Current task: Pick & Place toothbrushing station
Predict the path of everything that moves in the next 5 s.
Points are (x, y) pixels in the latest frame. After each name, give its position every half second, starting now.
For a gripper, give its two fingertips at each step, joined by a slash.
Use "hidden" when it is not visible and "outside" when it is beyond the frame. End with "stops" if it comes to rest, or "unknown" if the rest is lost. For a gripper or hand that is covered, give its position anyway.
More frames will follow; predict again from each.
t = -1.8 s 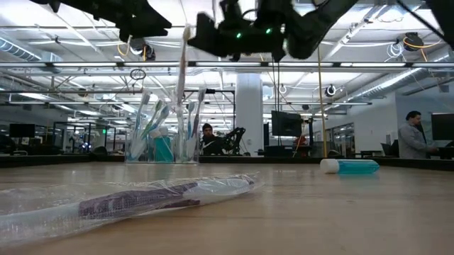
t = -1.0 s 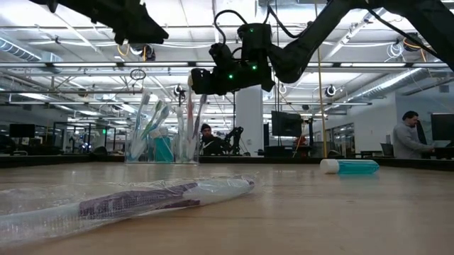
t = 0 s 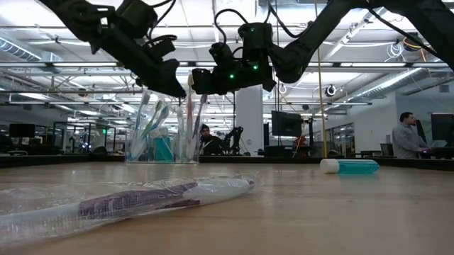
wrapped orange toothbrush: (190, 116) (189, 116) (188, 115) (186, 115) (184, 118) (182, 122) stops
wrapped purple toothbrush: (122, 204) (122, 204) (122, 204) (122, 204) (122, 204) (122, 204) (122, 204) (122, 204) (122, 204) (117, 204) (110, 205)
robot's left gripper: (180, 95)/(186, 95) (178, 90)/(183, 90) (182, 93)/(184, 92) (188, 95)/(190, 94) (185, 101)/(186, 101) (179, 109)/(180, 109) (176, 113)/(178, 112) (173, 116)/(177, 116) (165, 100)/(169, 97) (171, 84)/(171, 79) (171, 82)/(169, 76)
robot's right gripper: (192, 90)/(192, 90) (190, 91)/(190, 91) (188, 86)/(188, 86) (189, 86)/(189, 86) (184, 85)/(188, 84) (182, 60)/(191, 62) (190, 69)/(196, 73) (221, 88)/(222, 92) (303, 123)/(294, 123) (253, 76)/(235, 91) (214, 162)/(198, 167)

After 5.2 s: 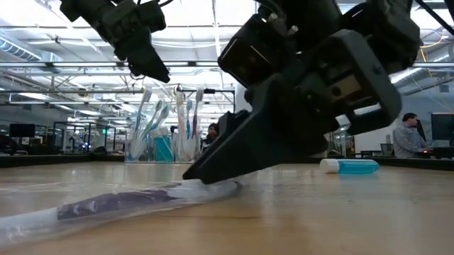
wrapped purple toothbrush: (108, 205) (109, 153) (110, 101) hidden (270, 3) (240, 3) (234, 3) (222, 11) (190, 41) (159, 71) (136, 103)
robot's left gripper: (170, 81)/(169, 75) (169, 77)/(166, 70) (167, 73)/(163, 66) (173, 71)/(166, 71) (217, 26)/(216, 24) outside outside outside (220, 17)/(220, 16) (162, 48)/(163, 48) (145, 81)/(146, 82)
robot's right gripper: (202, 183)/(188, 186) (205, 192)/(199, 192) (203, 109)/(202, 109) outside outside (248, 5)/(248, 6) (246, 13)/(245, 15) (244, 23)/(244, 24) (245, 18)/(244, 23) stops

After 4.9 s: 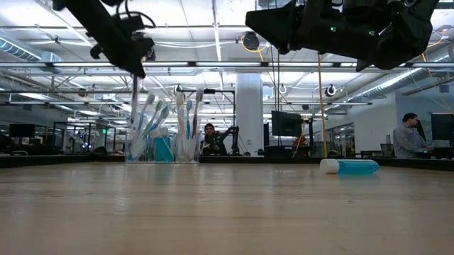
wrapped purple toothbrush: (135, 98) (142, 122) (142, 129) stops
robot's left gripper: (143, 75)/(144, 75) (153, 106)/(155, 106) (149, 123)/(151, 123) (150, 123)/(152, 123) (149, 123)/(151, 124) (150, 123)/(152, 123) (143, 115)/(149, 116) (140, 83)/(147, 82) (154, 70)/(159, 69) (153, 75)/(158, 73) (156, 82)/(162, 80)
robot's right gripper: (245, 16)/(245, 21) (245, 16)/(245, 21) (245, 19)/(244, 25) (245, 19)/(244, 25) (245, 19)/(244, 25) (245, 19)/(244, 25) (245, 19)/(244, 25) (244, 24)/(243, 29) outside/(220, 8) (382, 37)/(350, 67) outside

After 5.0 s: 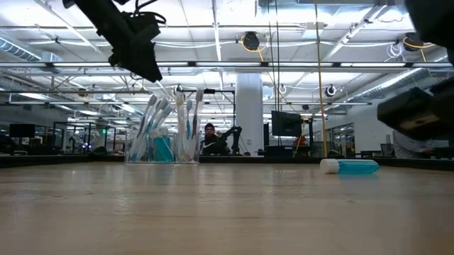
wrapped blue toothbrush: hidden hidden (243, 68) (233, 58) (216, 42) (210, 41) (211, 50) (210, 53) (216, 43) (211, 49) (211, 50)
robot's left gripper: (156, 82)/(162, 80) (163, 84)/(169, 83) (181, 72)/(185, 64) (194, 89)/(199, 77) (219, 74)/(222, 55) (223, 69)/(226, 50) (225, 70)/(227, 53) (226, 61)/(227, 60) (220, 51)/(220, 51) (209, 60)/(209, 59) (205, 54)/(205, 50)
robot's right gripper: outside outside (333, 123)/(331, 121) (216, 32)/(215, 30) (213, 20)/(213, 19) (216, 55)/(216, 54) (214, 54)/(213, 53) (215, 57)/(213, 54) (218, 56)/(217, 53) (217, 54)/(215, 42) (217, 55)/(215, 44)

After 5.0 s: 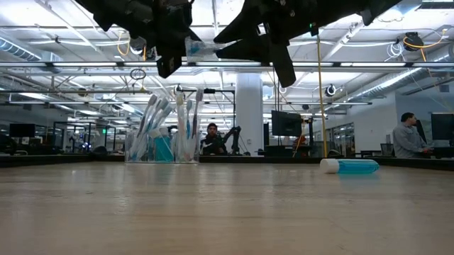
wrapped blue toothbrush: (211, 50) (211, 50) (213, 52) (218, 54) (220, 59) (218, 64) (230, 58) (232, 55) (231, 54) (226, 53) (219, 43)
robot's left gripper: (205, 54)/(205, 50) (206, 61)/(206, 52) (210, 63)/(210, 43) (221, 61)/(220, 49) (219, 65)/(219, 65) (219, 73)/(219, 73) (224, 52)/(224, 52) (222, 61)/(222, 49) (223, 63)/(224, 40) (224, 70)/(226, 52) (228, 62)/(230, 46)
robot's right gripper: (217, 55)/(215, 44) (218, 57)/(217, 49) (218, 60)/(217, 53) (218, 62)/(217, 55) (219, 64)/(218, 57) (225, 69)/(224, 61) (226, 68)/(225, 67) (226, 61)/(225, 59) (221, 62)/(220, 60) (220, 60)/(220, 58) (214, 56)/(213, 54)

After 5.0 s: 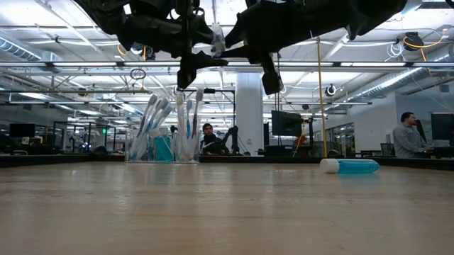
wrapped blue toothbrush: (219, 43) (211, 57) (204, 75) (198, 92) (192, 101) (194, 118) (194, 125) stops
robot's left gripper: (228, 62)/(230, 46) (229, 56)/(229, 52) (225, 62)/(225, 59) (208, 65)/(209, 64) (198, 76)/(200, 76) (202, 97)/(204, 97) (202, 113)/(205, 114) (189, 102)/(199, 105) (186, 70)/(194, 69) (193, 67)/(200, 64) (194, 65)/(201, 61)
robot's right gripper: (214, 56)/(213, 54) (211, 60)/(210, 53) (224, 64)/(222, 53) (237, 70)/(236, 60) (238, 74)/(237, 64) (238, 74)/(237, 64) (235, 78)/(235, 69) (241, 96)/(243, 88) (257, 119)/(257, 117) (343, 134)/(337, 132) (359, 175)/(344, 168)

